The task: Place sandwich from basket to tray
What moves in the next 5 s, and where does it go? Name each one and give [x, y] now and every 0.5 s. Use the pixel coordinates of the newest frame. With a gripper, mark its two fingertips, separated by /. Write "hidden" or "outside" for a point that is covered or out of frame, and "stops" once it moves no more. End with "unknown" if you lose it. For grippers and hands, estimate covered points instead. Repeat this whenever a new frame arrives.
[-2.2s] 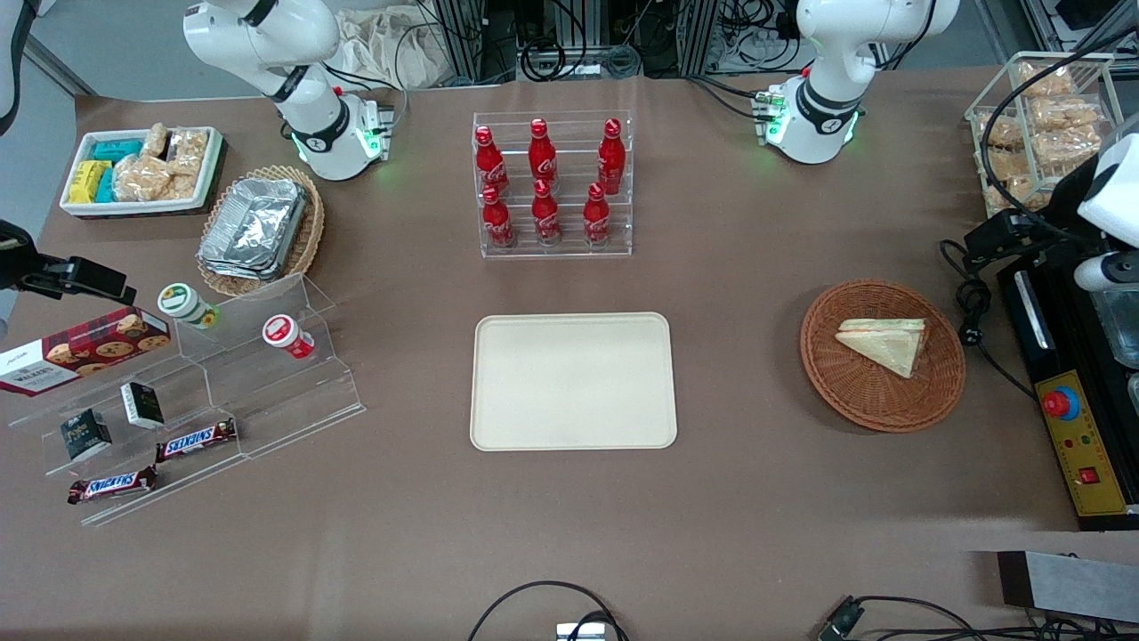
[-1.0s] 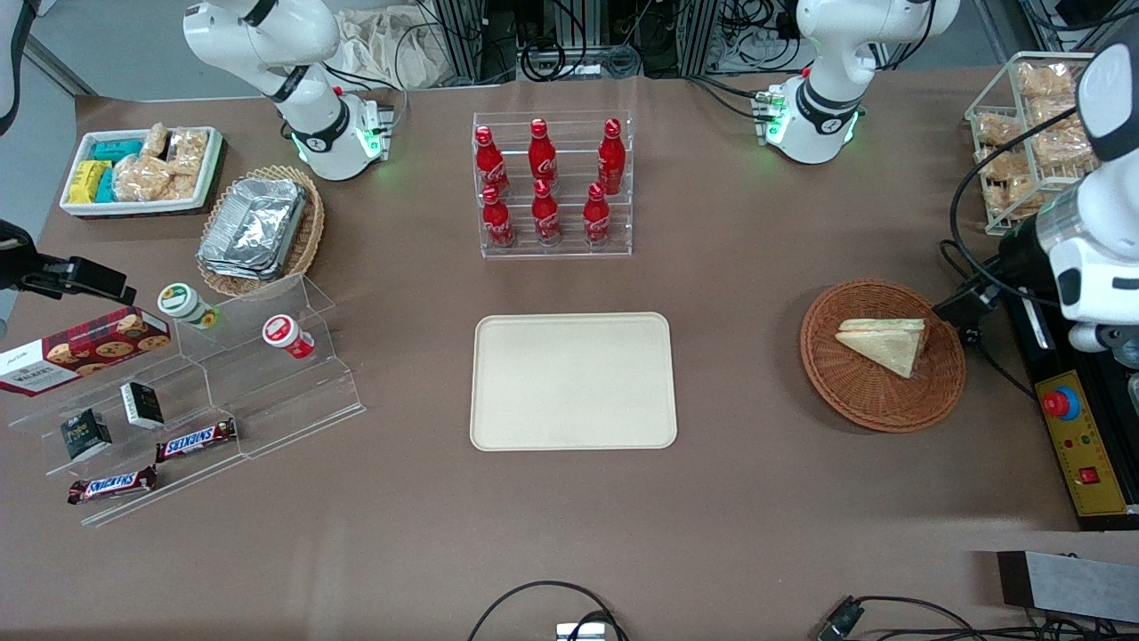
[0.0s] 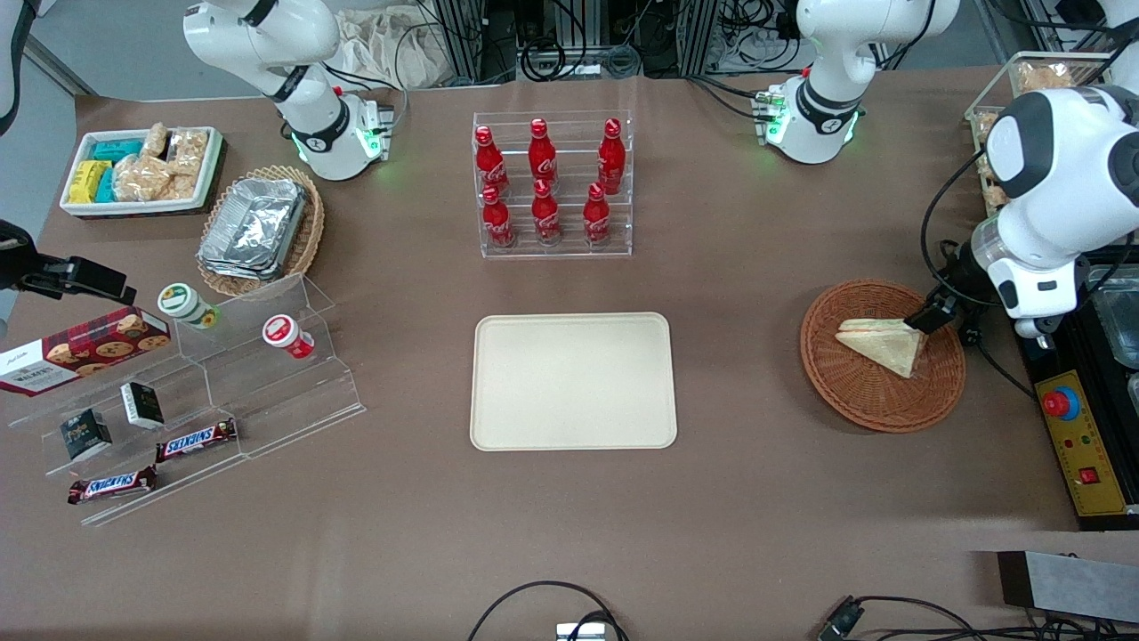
wrapped triangular sandwich: [888, 342] [888, 342] [888, 342] [888, 342] [888, 342] [888, 342] [887, 342] [885, 342] [884, 331] [867, 312] [823, 301]
gripper: [911, 323]/[937, 280] [909, 326]/[931, 285] [914, 335]/[932, 295] [908, 347]/[925, 307] [902, 351]/[920, 312] [896, 356]/[913, 317] [895, 353]/[906, 325] [896, 346]/[901, 334] [896, 334]/[901, 327] [893, 311]/[901, 305] [830, 301]/[840, 297]

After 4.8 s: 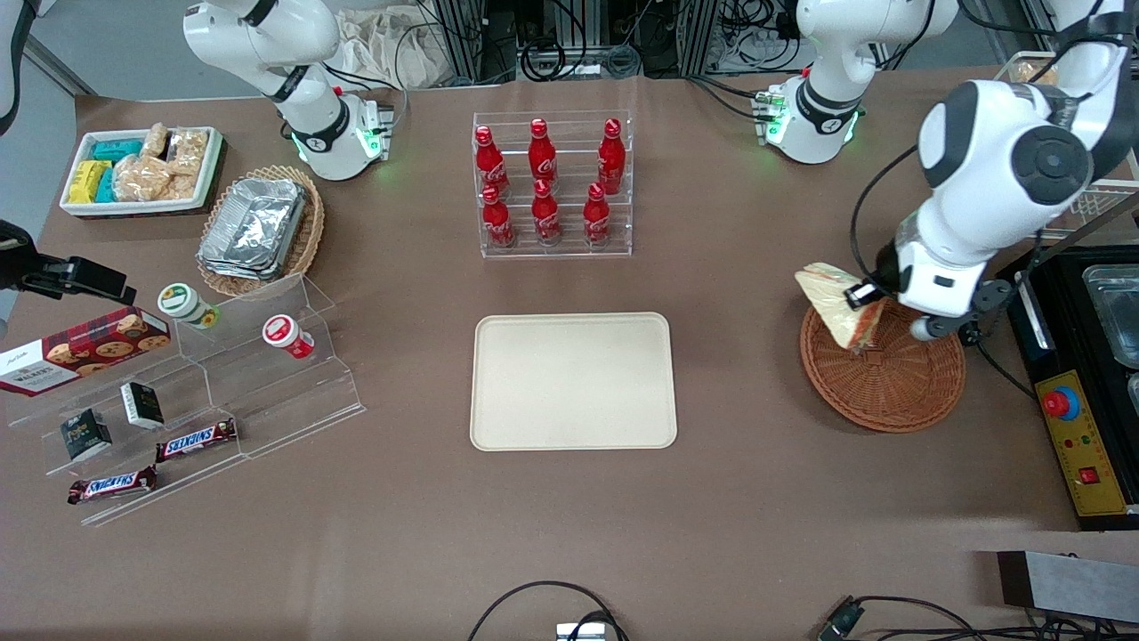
wrapped triangular sandwich: [840, 303] [785, 296] [748, 292] [716, 307] [684, 322] [664, 343] [649, 360] [639, 369] [629, 377] stops
gripper: [853, 304]/[862, 299] [791, 292]/[800, 290] [754, 283]/[763, 282] [723, 285]/[732, 285] [687, 304]/[696, 304] [667, 333]/[676, 333] [648, 350]/[656, 350] [634, 367]/[642, 366] [628, 372]/[636, 372] stops

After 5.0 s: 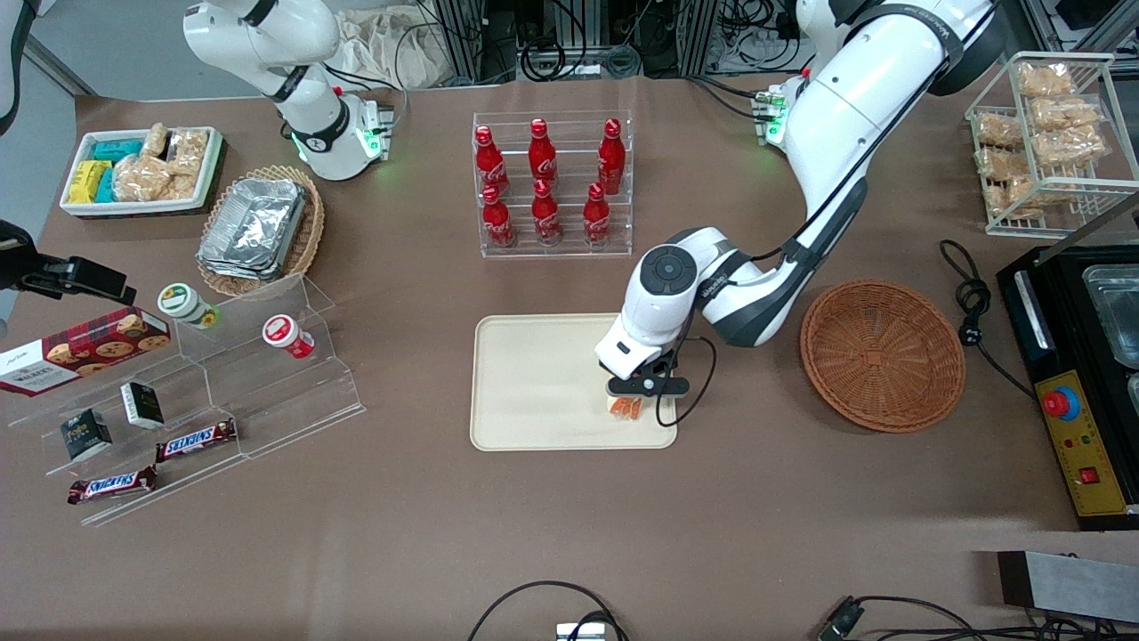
gripper: [627, 379]/[635, 379] [618, 381]/[645, 381] [607, 386]/[655, 385] [624, 399]/[676, 394] [695, 391]/[752, 375] [755, 395]/[812, 374] [780, 394]/[838, 373] [837, 378]/[900, 366] [919, 339]/[987, 331] [995, 266]/[1072, 265] [999, 221]/[1078, 221]

